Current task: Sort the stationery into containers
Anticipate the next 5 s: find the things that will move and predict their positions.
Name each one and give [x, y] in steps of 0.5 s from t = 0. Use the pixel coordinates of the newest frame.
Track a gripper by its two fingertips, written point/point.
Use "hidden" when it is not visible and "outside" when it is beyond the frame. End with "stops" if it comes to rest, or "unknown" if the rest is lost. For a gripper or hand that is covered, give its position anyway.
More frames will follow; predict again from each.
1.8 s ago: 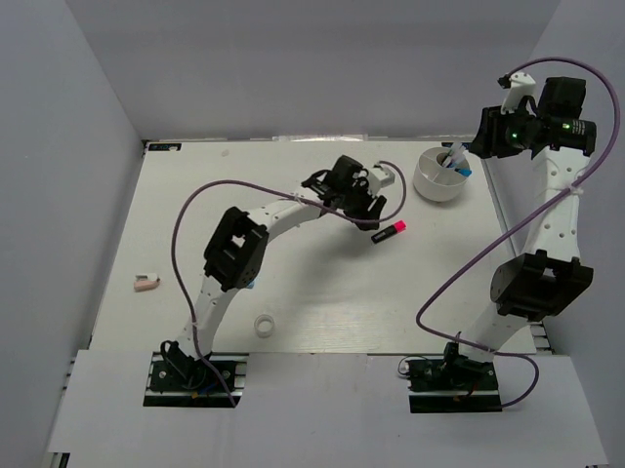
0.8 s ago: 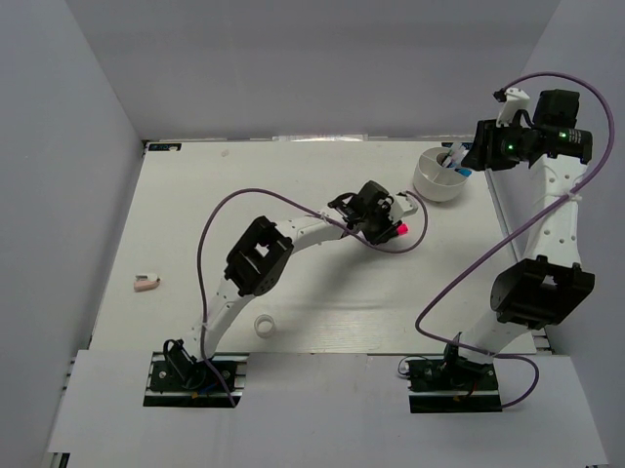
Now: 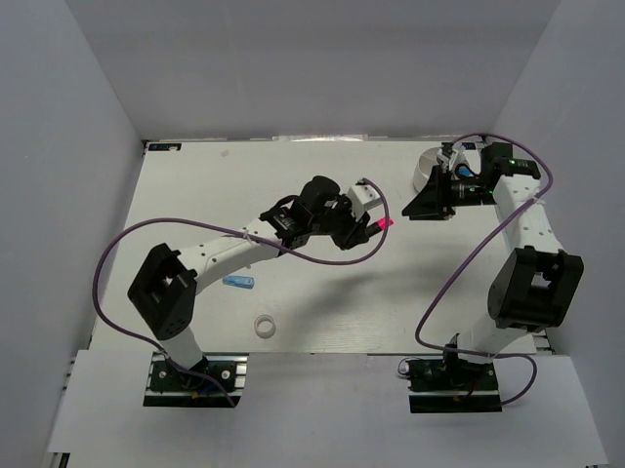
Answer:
pink and black highlighter: [377, 228] [378, 227] [379, 225] [380, 224] [420, 195] [481, 158] [483, 149] [468, 150] [463, 158] [460, 167] [460, 168]
robot's left gripper: [363, 231]/[368, 238] [368, 230]/[373, 237] [371, 228]/[376, 235] [368, 225]/[378, 240] [321, 191]/[344, 207] [308, 188]/[332, 199] [305, 185]/[329, 196] [307, 186]/[330, 196] [304, 185]/[328, 195] [293, 186]/[317, 196] [251, 212]/[268, 229]
robot's right gripper: [402, 212]/[409, 217] [390, 218]/[397, 223] [390, 220]/[392, 222] [386, 221]/[387, 222] [439, 186]/[443, 186] [497, 154]/[502, 155] [489, 145]/[494, 146] [480, 143]/[485, 143] [474, 149]/[478, 149] [469, 151]/[482, 153] [471, 131]/[484, 130]

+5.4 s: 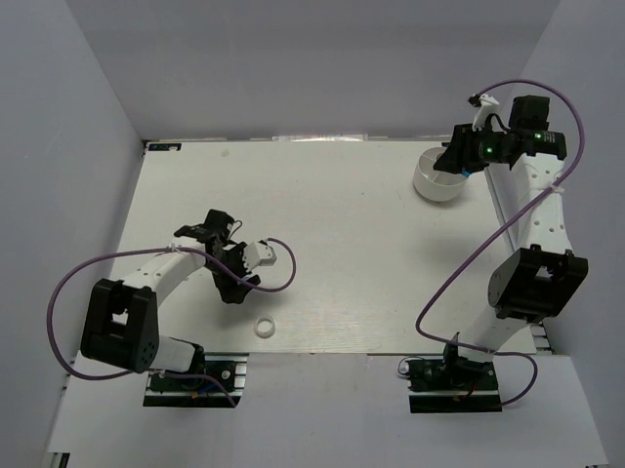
light blue correction tape: hidden hidden hidden [241, 279] [272, 218] [313, 202] [329, 205] hidden [393, 114] hidden hidden
robot's left gripper: [235, 279]/[242, 301] [238, 267]/[243, 289] [239, 273]/[242, 290] [240, 276]/[241, 284] [266, 220]/[270, 227] [313, 197]/[317, 205] [325, 201]/[329, 209] [325, 197]/[332, 213] [304, 186]/[322, 211] [303, 188]/[322, 213] [302, 191]/[321, 216]
robot's right gripper: [435, 166]/[446, 164] [422, 170]/[433, 166] [418, 171]/[428, 167] [413, 172]/[423, 168] [383, 169]/[387, 170] [338, 184]/[345, 186] [327, 197]/[337, 200] [332, 202]/[334, 203] [388, 119]/[392, 117] [422, 141]/[426, 138] [439, 140]/[443, 137]

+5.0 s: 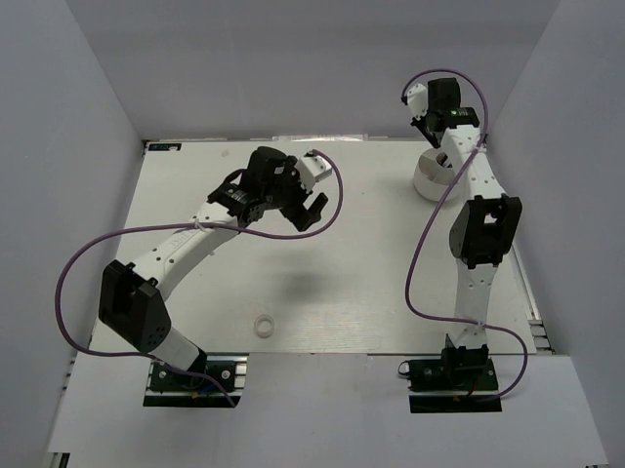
robot's left gripper: [301, 192]/[320, 217] [301, 194]/[320, 218] [300, 194]/[319, 218] [280, 194]/[303, 212] [202, 234]/[230, 243] [142, 256]/[170, 269] [133, 258]/[144, 263] [133, 269]/[138, 273] [133, 268]/[139, 275] [139, 270]/[143, 277] [142, 273]/[143, 275]
robot's right gripper: [440, 140]/[443, 137] [436, 145]/[439, 142] [431, 151]/[436, 147] [425, 146]/[434, 139] [407, 140]/[417, 134] [396, 152]/[406, 145] [395, 157]/[404, 150] [394, 158]/[403, 152] [391, 161]/[400, 155] stops

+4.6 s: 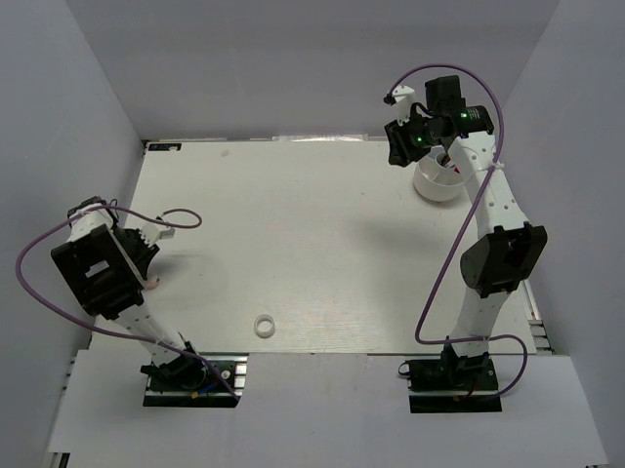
small pale pink stapler: [146, 282] [149, 278] [188, 249] [268, 192] [312, 167] [315, 176] [316, 179] [326, 176] [379, 154] [413, 147] [426, 163]
robot's left gripper: [140, 272]/[145, 278] [143, 273]/[143, 274] [182, 247]/[183, 248] [271, 180]/[272, 181] [308, 171]/[309, 171] [307, 179]/[309, 180] [309, 183]/[310, 183] [296, 185]/[320, 187] [266, 180]/[294, 187] [265, 197]/[291, 204] [266, 197]/[292, 204]
robot's right gripper: [390, 161]/[399, 155] [389, 162]/[398, 156] [378, 170]/[384, 167] [373, 159]/[378, 160] [340, 169]/[352, 171] [315, 181]/[331, 182] [316, 184]/[322, 184] [324, 181]/[329, 182] [391, 164]/[398, 161] [422, 162]/[428, 158] [431, 170]/[437, 166]

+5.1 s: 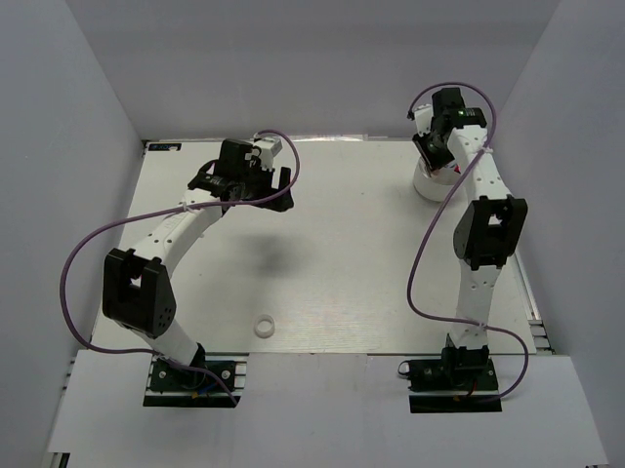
clear tape roll: [265, 326] [265, 326] [265, 326] [265, 326] [265, 326] [265, 326] [265, 326] [265, 326] [286, 282] [319, 195] [322, 185]
robot's left gripper: [266, 197]/[292, 203] [266, 197]/[292, 204] [266, 197]/[292, 203] [261, 196]/[288, 203] [255, 232]/[266, 254] [245, 304]/[244, 327] [265, 303]/[267, 321] [267, 313]/[268, 323] [281, 282]/[281, 282] [310, 192]/[310, 192] [314, 183]/[314, 183]
robot's right gripper: [431, 171]/[437, 168] [432, 163]/[438, 160] [429, 166]/[435, 164] [423, 169]/[440, 161] [426, 142]/[442, 135] [419, 162]/[435, 154] [411, 169]/[426, 161] [411, 169]/[428, 160] [399, 150]/[416, 143] [358, 160]/[370, 160] [328, 184]/[341, 184]

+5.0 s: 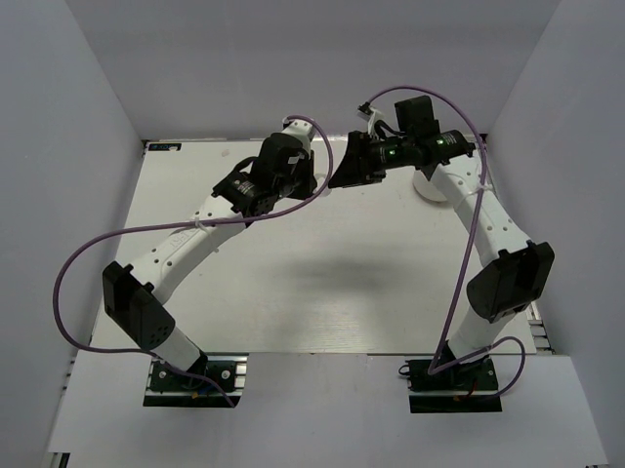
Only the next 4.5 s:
clear tape roll: [322, 185] [324, 185] [337, 171] [355, 146] hidden hidden hidden hidden hidden hidden
robot's left gripper: [314, 183]/[314, 183] [316, 183]/[316, 183] [292, 171]/[325, 173] [273, 166]/[304, 170] [287, 207]/[310, 219] stops
robot's right gripper: [328, 184]/[341, 184] [322, 181]/[330, 181] [330, 168]/[334, 168] [390, 142]/[395, 142] [440, 156]/[444, 152] [449, 169]/[452, 164] [454, 169]/[456, 164] [452, 168]/[454, 163] [439, 169]/[440, 163] [432, 172]/[434, 166]

